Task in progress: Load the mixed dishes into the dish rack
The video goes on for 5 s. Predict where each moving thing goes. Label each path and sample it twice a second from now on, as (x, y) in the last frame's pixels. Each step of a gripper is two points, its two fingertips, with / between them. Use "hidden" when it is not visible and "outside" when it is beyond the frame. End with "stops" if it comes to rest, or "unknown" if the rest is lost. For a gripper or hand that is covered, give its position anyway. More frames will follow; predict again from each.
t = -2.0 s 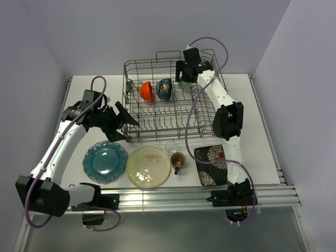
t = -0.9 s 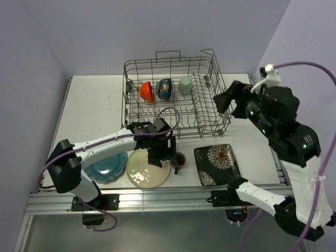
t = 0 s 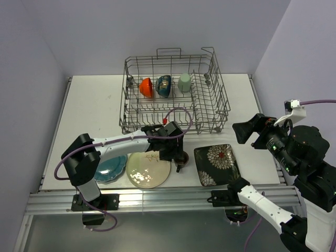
dark brown mug: (181, 160) (179, 160) (180, 160) (185, 151) (180, 141) (176, 131) (176, 129) (178, 127) (175, 121) (172, 94) (178, 79)
robot's left gripper: (171, 160)/(183, 159) (172, 164)/(174, 164) (170, 168)/(172, 167) (184, 151)/(185, 151) (183, 146)/(183, 145) (181, 134)/(180, 133) (181, 131)/(180, 130) (185, 130)/(184, 129) (178, 127)/(173, 116) (131, 102)/(140, 88) (124, 124)/(138, 114)
robot's right gripper: (233, 123)/(253, 125) (233, 123)/(254, 125) (228, 125)/(247, 126) (193, 133)/(207, 132) (184, 138)/(192, 136) (184, 137)/(187, 133) (183, 129)/(185, 126) (178, 126)/(180, 125) (175, 123)/(178, 122) (169, 90)/(178, 91) (176, 85)/(188, 84)

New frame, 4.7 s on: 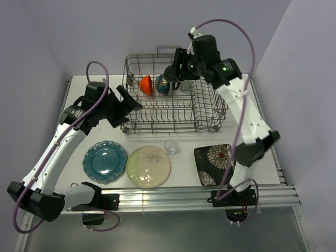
dark brown mug: (172, 75) (183, 83) (191, 87) (189, 86) (188, 85) (187, 86) (188, 85) (187, 83) (187, 82) (187, 82) (186, 86)
robot's left gripper: (128, 119)/(141, 107) (121, 128)/(135, 119) (120, 131)/(135, 122) (120, 132)/(135, 123) (121, 132)/(136, 124) (121, 132)/(136, 124) (121, 133)/(136, 124) (121, 133)/(136, 124) (121, 134)/(136, 125) (122, 134)/(137, 125) (123, 141)/(137, 133)
robot's right gripper: (170, 74)/(182, 75) (179, 89)/(191, 88) (188, 87)/(199, 86) (185, 86)/(196, 86) (183, 84)/(194, 84) (182, 87)/(193, 87) (183, 85)/(193, 86) (182, 84)/(193, 86) (185, 76)/(194, 79) (183, 78)/(192, 81) (180, 84)/(193, 87)

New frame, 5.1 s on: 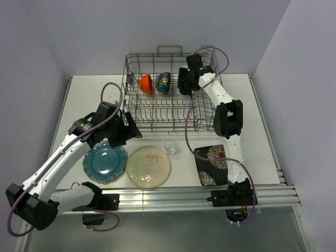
clear drinking glass: (171, 147) (171, 147) (171, 147) (171, 147) (172, 138) (170, 132) (169, 127) (168, 126) (165, 124) (160, 93) (174, 85)
robot's left gripper: (126, 143)/(141, 135) (141, 145)/(157, 141) (154, 148)/(168, 145) (165, 147)/(165, 147) (164, 134)/(164, 134) (163, 134)/(163, 134) (164, 130)/(164, 130) (164, 129)/(164, 129) (163, 130)/(161, 127) (138, 115)/(144, 104) (128, 138)/(140, 127)
robot's right gripper: (179, 89)/(193, 90) (184, 79)/(199, 81) (194, 93)/(212, 94) (213, 110)/(232, 112) (188, 120)/(203, 120) (173, 125)/(179, 128) (174, 128)/(177, 131) (172, 124)/(173, 127) (170, 120)/(170, 122) (162, 85)/(168, 87) (172, 84)/(182, 84)

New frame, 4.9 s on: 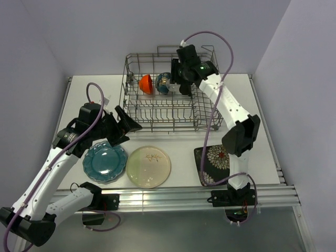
clear drinking glass: (174, 85) (178, 88) (178, 85) (177, 83) (176, 83) (177, 84) (177, 87) (180, 92) (187, 92) (191, 96) (194, 101)
robot's left gripper: (129, 137)/(141, 127) (127, 140)/(139, 129) (126, 141)/(138, 131) (125, 142)/(138, 132) (126, 144)/(139, 133) (125, 144)/(138, 133) (125, 144)/(137, 133) (125, 146)/(137, 134) (127, 143)/(139, 132) (128, 145)/(141, 134) (127, 146)/(140, 136)
robot's right gripper: (171, 82)/(180, 82) (175, 86)/(184, 85) (174, 80)/(183, 79) (174, 79)/(183, 78) (172, 80)/(180, 79) (173, 81)/(182, 80) (174, 84)/(183, 84) (178, 91)/(186, 91) (183, 90)/(192, 90) (194, 88)/(204, 88) (191, 98)/(200, 98)

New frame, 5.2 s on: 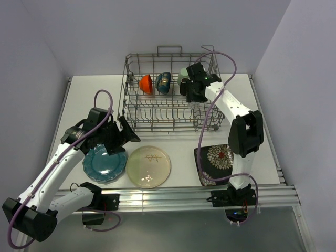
black floral square plate: (217, 165) (217, 165) (217, 165) (217, 165) (217, 165) (217, 165) (217, 165) (217, 165) (219, 166) (212, 169) (195, 173)
robot's left gripper: (125, 149)/(139, 140) (121, 159)/(136, 150) (118, 168)/(133, 158) (129, 167)/(143, 160) (170, 165)/(184, 162) (194, 168)/(206, 165) (199, 169)/(210, 165) (200, 170)/(209, 167) (203, 170)/(203, 170) (196, 171)/(197, 171) (178, 173)/(178, 173)
robot's right gripper: (191, 102)/(200, 102) (189, 102)/(204, 101) (188, 101)/(204, 100) (193, 95)/(211, 95) (207, 105)/(225, 107) (217, 116)/(234, 119) (218, 119)/(236, 121) (217, 121)/(235, 124) (219, 123)/(236, 126) (214, 135)/(231, 136) (203, 139)/(219, 136)

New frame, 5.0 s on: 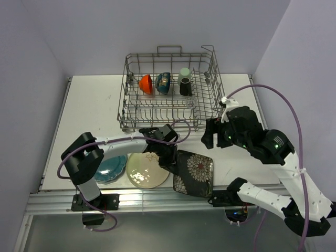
black floral square plate: (193, 174) (185, 171) (184, 170) (183, 171) (182, 167) (180, 167) (178, 165) (172, 158) (164, 149) (148, 114) (143, 99)
robot's left gripper: (177, 173)/(178, 173) (168, 171)/(169, 171) (167, 171)/(167, 171) (164, 173)/(164, 173) (162, 172)/(162, 172) (162, 168)/(162, 168) (155, 178)/(165, 167) (150, 167)/(159, 155) (128, 109)/(138, 100) (93, 115)/(104, 103) (88, 126)/(104, 114)
robot's right gripper: (202, 139)/(218, 136) (186, 163)/(201, 153) (179, 188)/(190, 174) (180, 194)/(189, 178) (175, 184)/(184, 171) (175, 174)/(176, 173) (172, 172)/(173, 170) (174, 171)/(176, 169) (166, 165)/(168, 163) (145, 105)/(147, 104) (137, 87)/(140, 87)

